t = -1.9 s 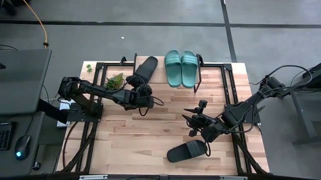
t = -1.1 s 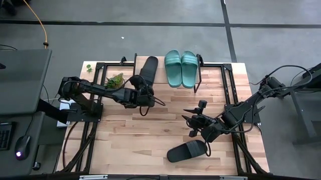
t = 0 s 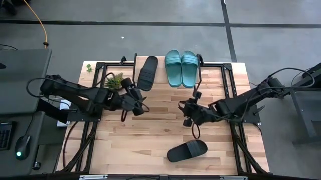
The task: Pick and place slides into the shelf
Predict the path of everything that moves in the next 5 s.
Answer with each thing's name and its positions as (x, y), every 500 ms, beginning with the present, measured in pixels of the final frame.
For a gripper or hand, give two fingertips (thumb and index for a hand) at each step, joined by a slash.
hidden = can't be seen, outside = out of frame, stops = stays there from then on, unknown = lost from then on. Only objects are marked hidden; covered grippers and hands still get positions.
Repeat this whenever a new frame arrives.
robot's left gripper: (143, 88)/(146, 96) (141, 89)/(144, 96) (141, 89)/(144, 96) (141, 89)/(143, 95) (141, 89)/(143, 95) (141, 89)/(143, 95) (141, 89)/(143, 95) (141, 89)/(143, 95) (141, 89)/(143, 95) (140, 87)/(143, 94) (137, 87)/(140, 93)
robot's right gripper: (178, 107)/(180, 102) (170, 95)/(171, 91) (162, 83)/(163, 78) (158, 79)/(160, 75) (151, 77)/(153, 73) (147, 77)/(149, 73) (150, 74)/(152, 70) (148, 73)/(149, 69) (149, 73)/(150, 70) (148, 84)/(149, 80) (157, 85)/(158, 81)

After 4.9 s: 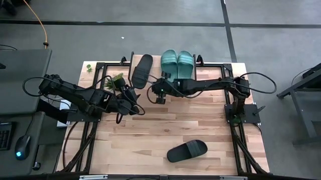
human hand: outside outside outside outside outside outside (125, 173)/(124, 163) (124, 172)/(122, 162) (122, 171)/(120, 160) stops
robot's left gripper: (137, 87)/(140, 93) (137, 87)/(140, 93) (137, 86)/(140, 92) (141, 82)/(143, 89) (150, 74)/(151, 80) (154, 63)/(155, 69) (156, 65)/(156, 71) (153, 63)/(154, 69) (150, 59)/(152, 64) (149, 57)/(151, 63) (148, 57)/(150, 62)
robot's right gripper: (155, 87)/(156, 83) (155, 72)/(157, 68) (153, 67)/(154, 63) (156, 69)/(157, 65) (168, 60)/(170, 55) (169, 62)/(170, 57) (171, 68)/(172, 63) stops

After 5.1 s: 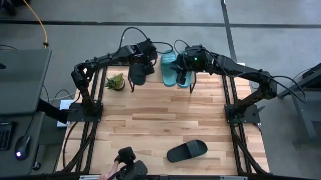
human hand: (121, 170)/(118, 160) (126, 174)/(124, 162) (130, 175)/(129, 163) (131, 175)/(131, 163) (137, 177)/(138, 165) (138, 179)/(138, 168) outside outside outside outside outside
robot's left gripper: (149, 57)/(150, 62) (153, 59)/(154, 65) (157, 59)/(158, 65) (160, 60)/(161, 66) (165, 63)/(166, 69) (168, 62)/(169, 69) (162, 59)/(163, 65) (157, 62)/(158, 68) (155, 73)/(156, 80) (150, 89)/(151, 96) (149, 99)/(150, 106)
robot's right gripper: (170, 68)/(172, 64) (170, 68)/(172, 64) (170, 69)/(172, 64) (170, 69)/(172, 64) (170, 68)/(171, 64) (170, 68)/(171, 64) (173, 74)/(174, 69) (181, 84)/(181, 80) (183, 95)/(183, 91) (186, 103)/(186, 98) (188, 117)/(189, 113)

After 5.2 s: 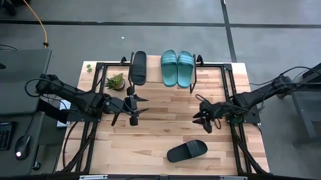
black slide sandal: (187, 151) (187, 151) (187, 151) (187, 151) (186, 151) (185, 151) (184, 152) (182, 150) (180, 146) (178, 133) (177, 119)
robot's right gripper: (192, 122)/(193, 118) (196, 132)/(196, 129) (200, 142)/(201, 139) (200, 149)/(200, 146) (197, 151)/(198, 149) (195, 151)/(195, 148) (193, 150)/(193, 147) (192, 148)/(192, 148) (189, 144)/(189, 144) (185, 138)/(185, 138) (189, 122)/(189, 122)

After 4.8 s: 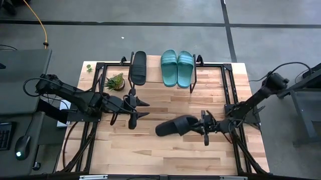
black slide sandal: (177, 125) (177, 111) (173, 107) (173, 105) (173, 105) (172, 105) (171, 104) (171, 104) (171, 101) stops
robot's left gripper: (150, 106)/(150, 113) (150, 106)/(150, 113) (150, 105)/(151, 112) (152, 105)/(152, 112) (153, 104)/(154, 110) (154, 104)/(154, 111) (153, 104)/(154, 111) (154, 104)/(155, 111) (155, 102)/(156, 109) (156, 101)/(157, 108) (156, 99)/(157, 106)
robot's right gripper: (187, 128)/(187, 128) (187, 115)/(187, 115) (185, 112)/(185, 112) (184, 108)/(184, 108) (183, 106)/(183, 106) (182, 105)/(182, 105) (182, 108)/(182, 108) (182, 107)/(182, 107) (183, 105)/(183, 105) stops

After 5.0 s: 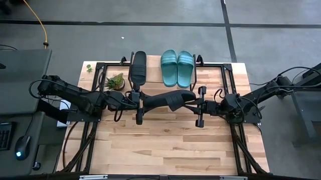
black slide sandal: (169, 100) (169, 101) (168, 101) (168, 101) (165, 99) (163, 104) (164, 109) stops
robot's left gripper: (156, 99)/(157, 106) (157, 101)/(157, 103) (157, 101)/(157, 104) (156, 102)/(157, 105) (154, 100)/(155, 102) (152, 102)/(153, 104) (157, 106)/(157, 108) stops
robot's right gripper: (182, 105)/(182, 105) (182, 105)/(182, 105) (181, 107)/(182, 106) (181, 109)/(182, 103) (184, 111)/(186, 105) (186, 115)/(188, 107) (184, 113)/(185, 108) (183, 117)/(183, 112) (180, 115)/(180, 111) (177, 113)/(178, 109) (177, 113)/(177, 111)

